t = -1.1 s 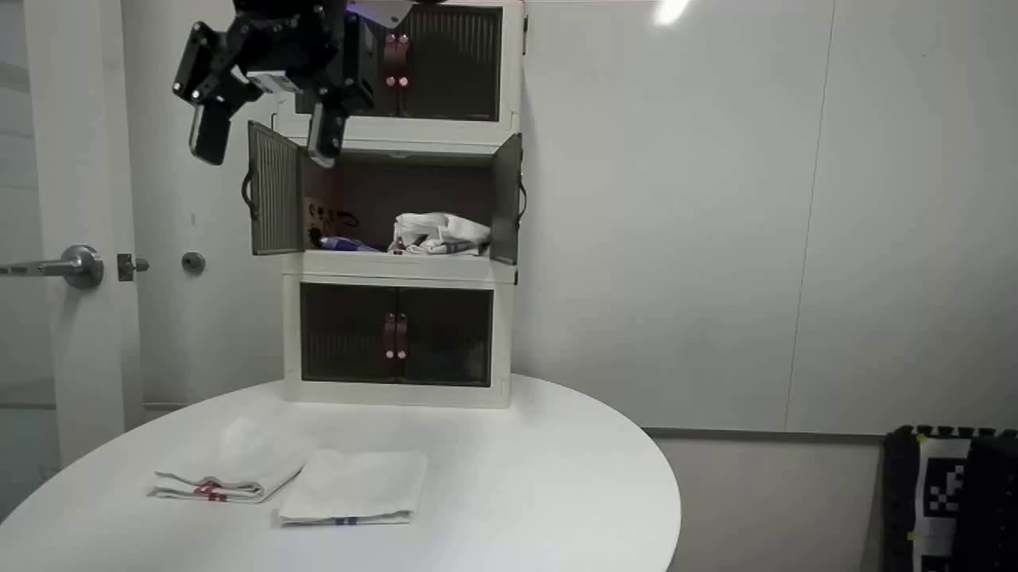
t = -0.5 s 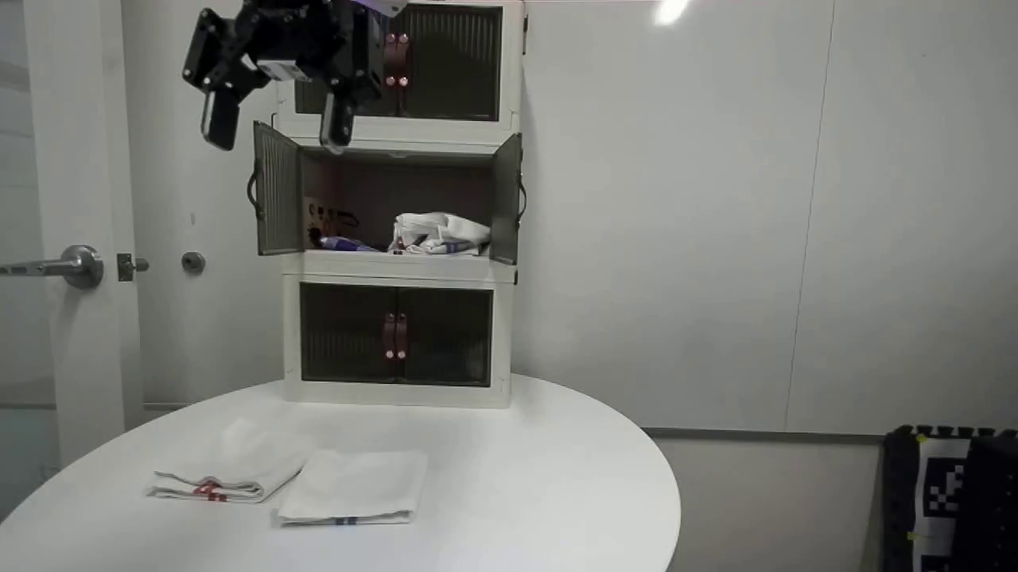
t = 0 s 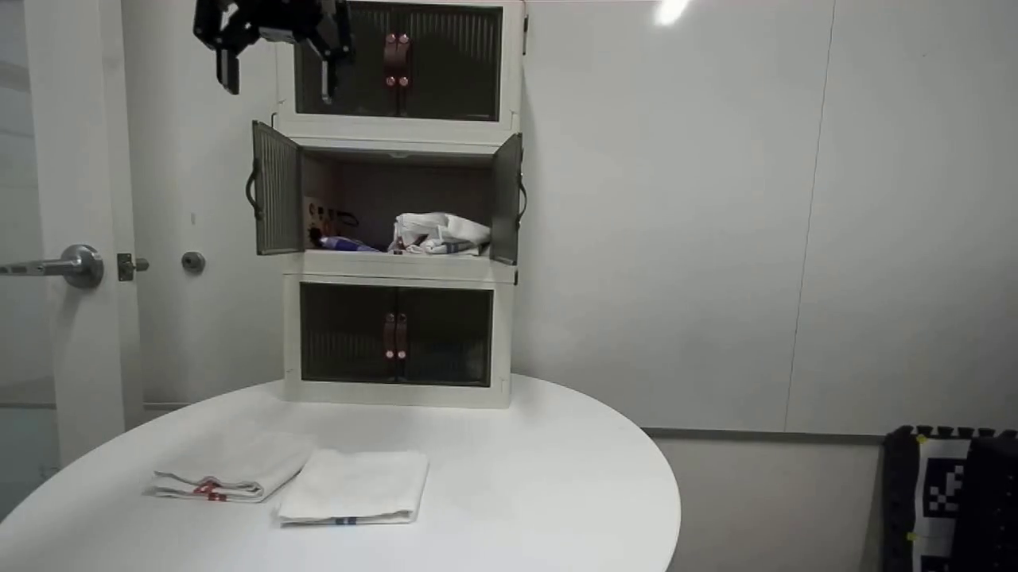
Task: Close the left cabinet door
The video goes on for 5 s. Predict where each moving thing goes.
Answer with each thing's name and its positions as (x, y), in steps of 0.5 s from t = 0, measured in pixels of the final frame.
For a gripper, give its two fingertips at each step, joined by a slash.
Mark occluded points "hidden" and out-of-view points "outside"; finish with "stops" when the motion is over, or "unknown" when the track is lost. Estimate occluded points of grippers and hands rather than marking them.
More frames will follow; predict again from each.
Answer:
dark translucent cabinet door: (278, 191) (278, 191) (277, 191) (277, 191) (283, 191) (297, 192) (317, 196) (336, 199) stops
gripper: (328, 102)/(241, 95) (314, 121)/(243, 114) (320, 136)/(256, 131) (319, 135)/(256, 129) (307, 145)/(243, 135) (351, 133)/(298, 139) (400, 124)/(358, 140) (376, 138)/(325, 144) (328, 145)/(272, 145) (342, 174)/(294, 180) (363, 172)/(321, 181)

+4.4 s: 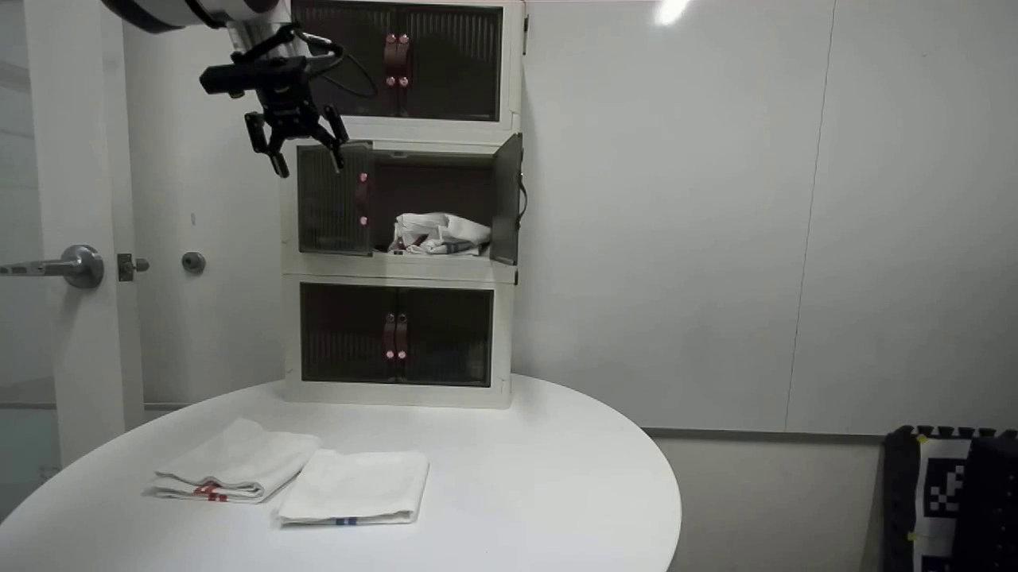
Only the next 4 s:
gripper: (338, 170)/(289, 175) (359, 173)/(316, 182) (378, 172)/(337, 183) (385, 185)/(344, 196) (387, 186)/(348, 197) (393, 184)/(354, 195) (382, 197)/(338, 205) (360, 177)/(302, 173) (418, 86)/(341, 79)

